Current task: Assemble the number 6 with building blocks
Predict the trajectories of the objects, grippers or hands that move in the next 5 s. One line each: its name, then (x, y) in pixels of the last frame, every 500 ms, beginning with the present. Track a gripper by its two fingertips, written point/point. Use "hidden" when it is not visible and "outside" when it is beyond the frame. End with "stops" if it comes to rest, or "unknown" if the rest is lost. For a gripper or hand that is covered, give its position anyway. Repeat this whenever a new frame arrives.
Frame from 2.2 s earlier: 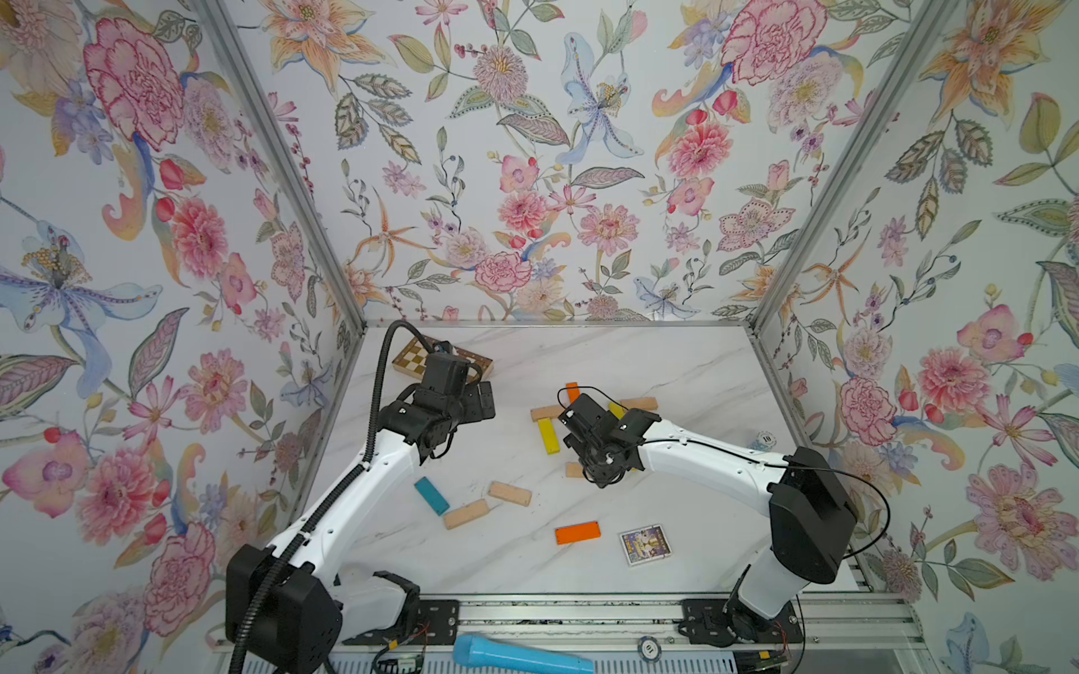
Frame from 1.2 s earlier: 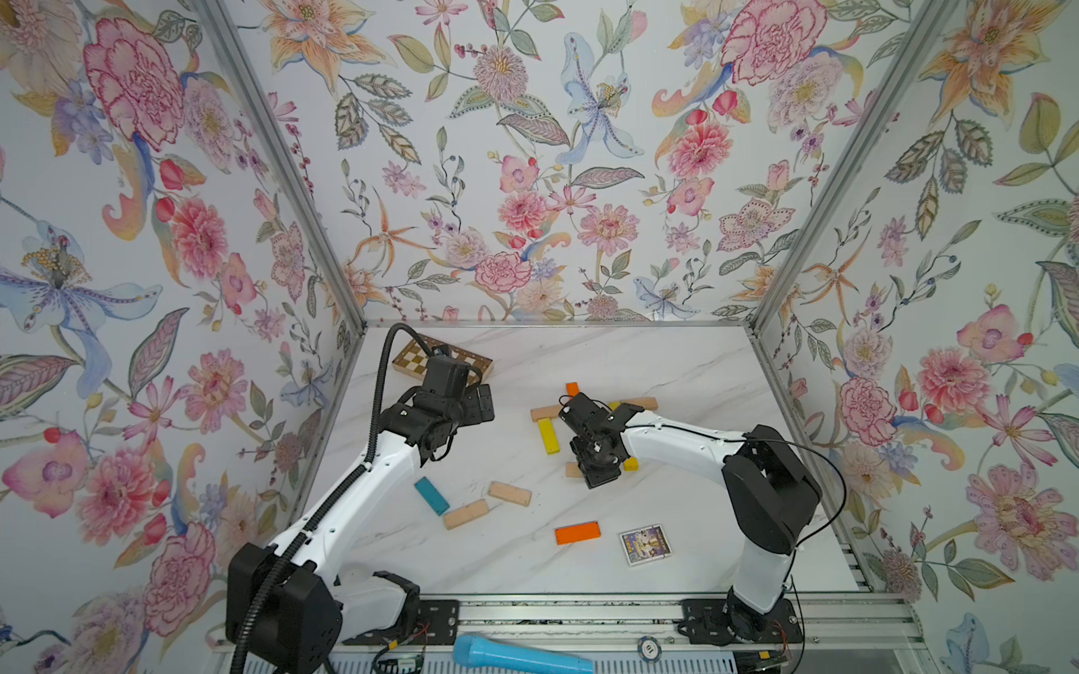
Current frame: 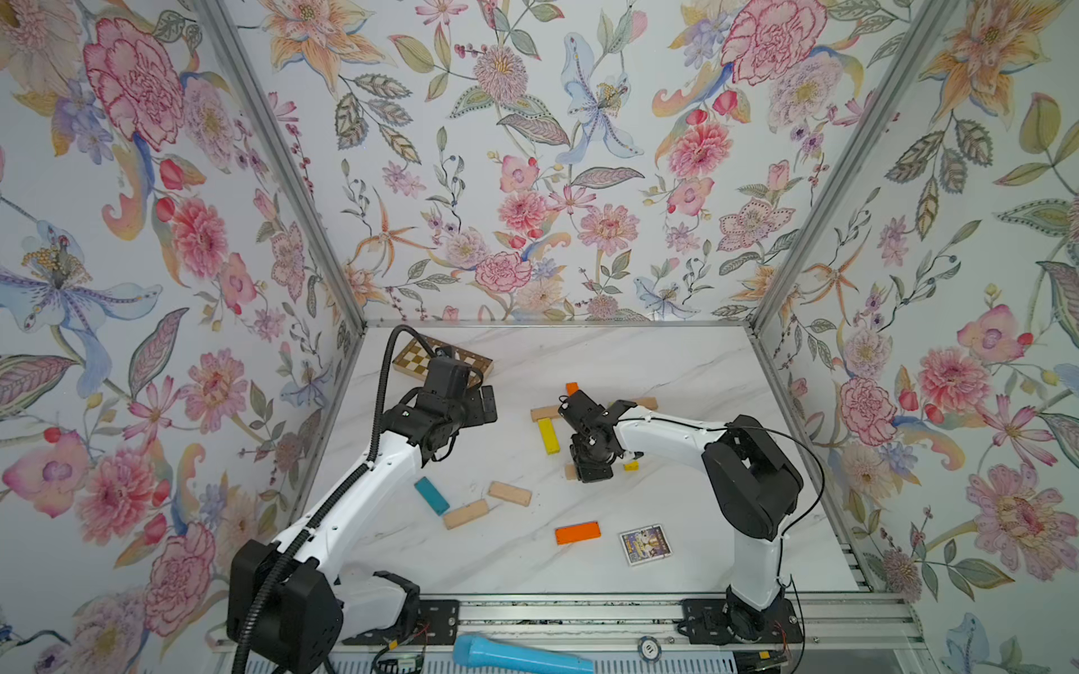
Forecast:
natural wooden block: (585, 470) (587, 472) (615, 457) (657, 444) (669, 441) (664, 440) (656, 438) stops
robot's left gripper: (445, 405)/(489, 399) (445, 405)/(489, 399) (445, 407)/(489, 401) (447, 410)/(491, 404) (448, 414)/(491, 409) (449, 415)/(492, 410) (449, 415)/(492, 410) (449, 415)/(492, 411) (449, 415)/(492, 411) (450, 415)/(493, 411) (474, 413)/(516, 417)
robot's right gripper: (578, 465)/(582, 478) (580, 469)/(583, 479) (604, 450)/(606, 461) (656, 440)/(657, 451) (665, 442)/(668, 452) (659, 437)/(661, 447) (649, 434)/(652, 444) (644, 433)/(647, 444) (643, 429)/(648, 447) (660, 394)/(669, 416) (661, 418)/(686, 431)

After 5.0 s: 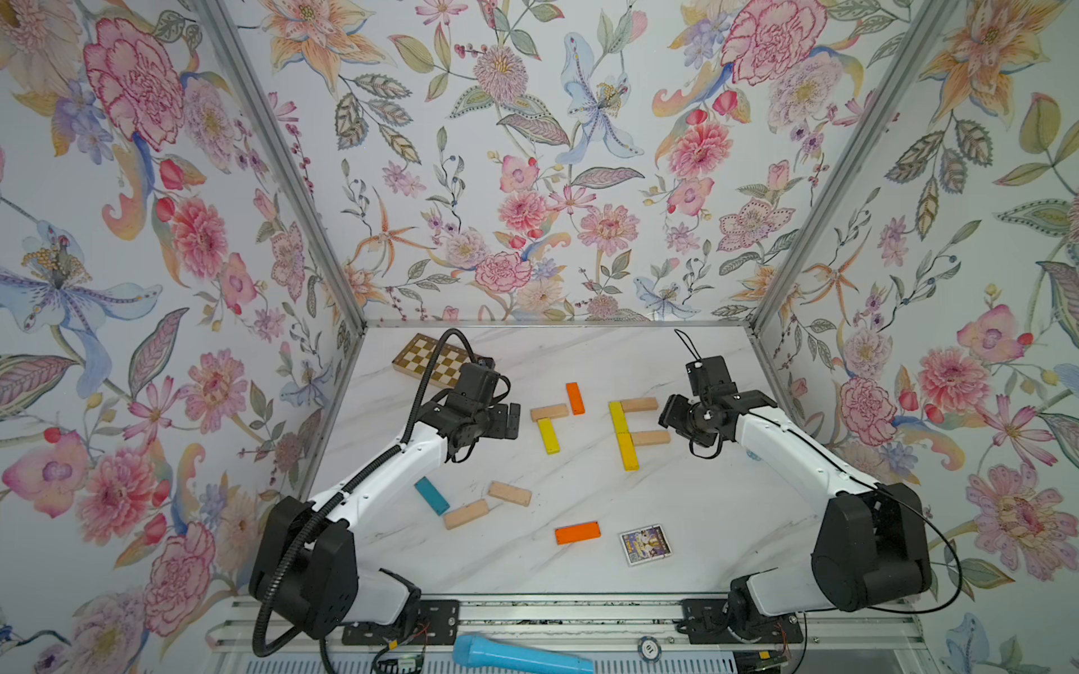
robot's left gripper: (474, 413)/(516, 417) (498, 385)/(538, 402) (510, 391)/(545, 409) (580, 416)/(592, 420) (604, 435)/(605, 435) (608, 441)/(609, 441) stops

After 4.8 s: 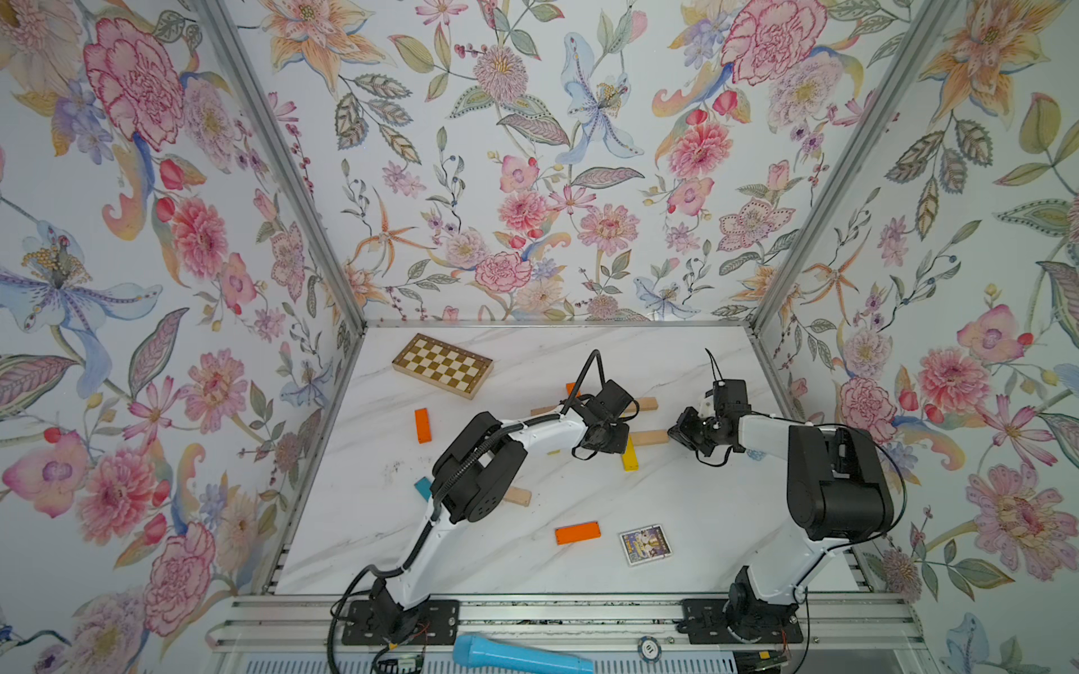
orange block: (575, 398) (575, 398) (575, 398) (575, 398) (575, 398) (575, 398) (575, 398) (577, 398) (593, 396) (657, 395) (683, 436)
robot's left gripper: (615, 443)/(616, 443) (613, 443)/(614, 443) (551, 390)/(586, 394) (477, 408)/(519, 407) (462, 423)/(504, 422) (463, 428)/(504, 427) (464, 427)/(505, 426) (464, 425)/(506, 424) (465, 424)/(506, 424) (476, 426)/(517, 428) (500, 427)/(540, 434)
robot's right gripper: (668, 432)/(671, 434) (676, 419)/(685, 426) (662, 404)/(685, 415) (593, 451)/(625, 451) (581, 410)/(603, 408) (572, 396)/(592, 393) (569, 396)/(587, 394) (566, 402)/(578, 399) (574, 383)/(583, 381) (650, 367)/(661, 367) (682, 444)/(694, 445)

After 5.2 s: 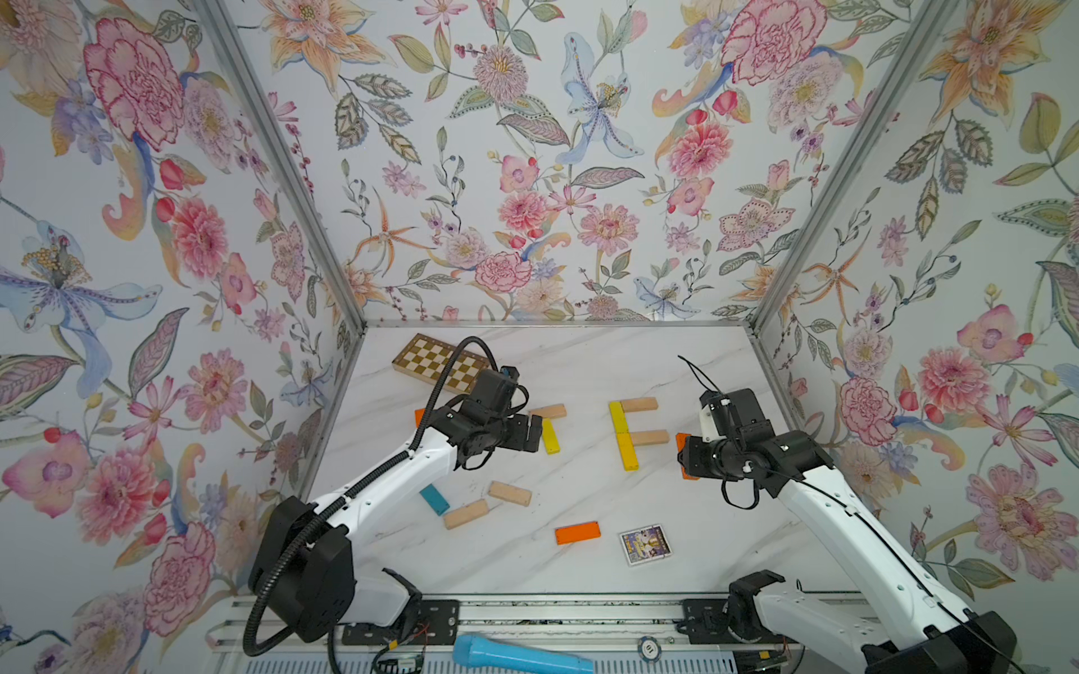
orange block: (686, 457) (684, 479) (679, 482) (676, 485) (676, 485) (676, 485) (676, 485) (676, 484) (671, 476) stops
robot's left gripper: (500, 424)/(541, 431) (502, 416)/(543, 424) (506, 415)/(546, 424) (509, 407)/(549, 416) stops
robot's right gripper: (680, 458)/(692, 459) (675, 483)/(687, 484) (672, 484)/(683, 485) (663, 480)/(687, 481) (660, 437)/(683, 436) (662, 461)/(683, 462) (667, 472)/(686, 473) (667, 478)/(681, 479) (663, 469)/(673, 469) stops

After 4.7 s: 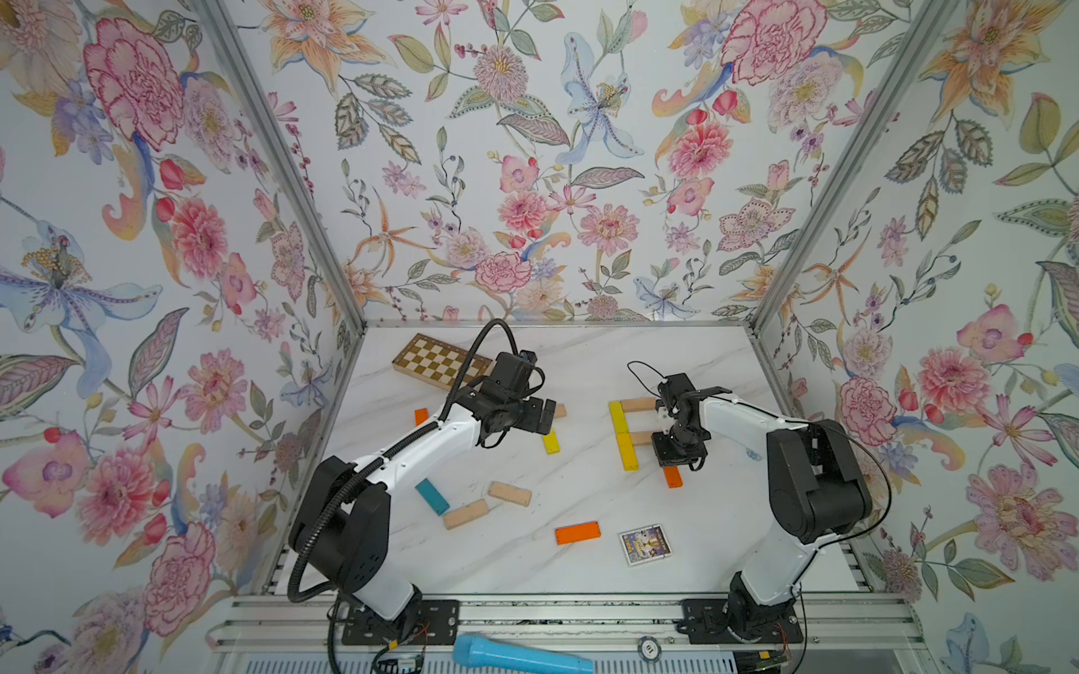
robot's left gripper: (513, 404)/(552, 414) (512, 403)/(552, 413) (513, 400)/(553, 410) (514, 401)/(553, 411) (514, 402)/(554, 411) (514, 401)/(554, 411) (514, 401)/(554, 411) (514, 401)/(554, 411) (514, 401)/(554, 411) (506, 396)/(547, 406) (481, 418)/(524, 429)
robot's right gripper: (662, 464)/(673, 463) (662, 462)/(673, 460) (661, 459)/(672, 458) (661, 457)/(672, 456) (661, 457)/(672, 456) (661, 457)/(672, 456) (661, 457)/(672, 456) (661, 457)/(671, 456) (659, 457)/(673, 456) (657, 436)/(685, 435) (621, 449)/(652, 459)

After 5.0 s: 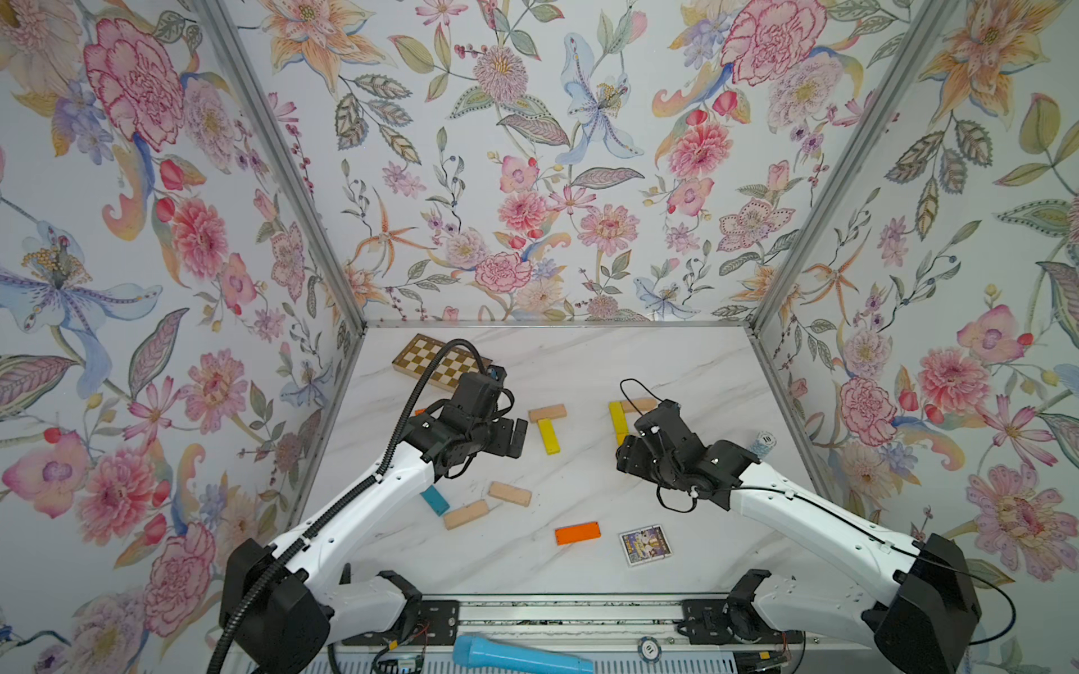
orange block: (577, 532) (577, 532) (577, 532) (578, 534) (581, 519) (593, 502) (612, 497) (631, 492) stops
robot's left gripper: (480, 421)/(523, 432) (524, 465)/(549, 489) (566, 522)/(573, 547) (575, 523)/(581, 547) (573, 530)/(577, 544) (608, 467)/(612, 481) (630, 468)/(633, 480) (634, 481)/(637, 494) (634, 486)/(637, 499) (633, 465)/(641, 492) (595, 469)/(608, 490)
robot's right gripper: (618, 453)/(649, 463) (652, 438)/(675, 460) (714, 431)/(734, 456) (713, 426)/(734, 450) (714, 426)/(735, 449) (738, 423)/(758, 448) (753, 424)/(772, 451) (753, 422)/(771, 448) (753, 423)/(771, 449) (751, 422)/(769, 448) (710, 428)/(732, 448)

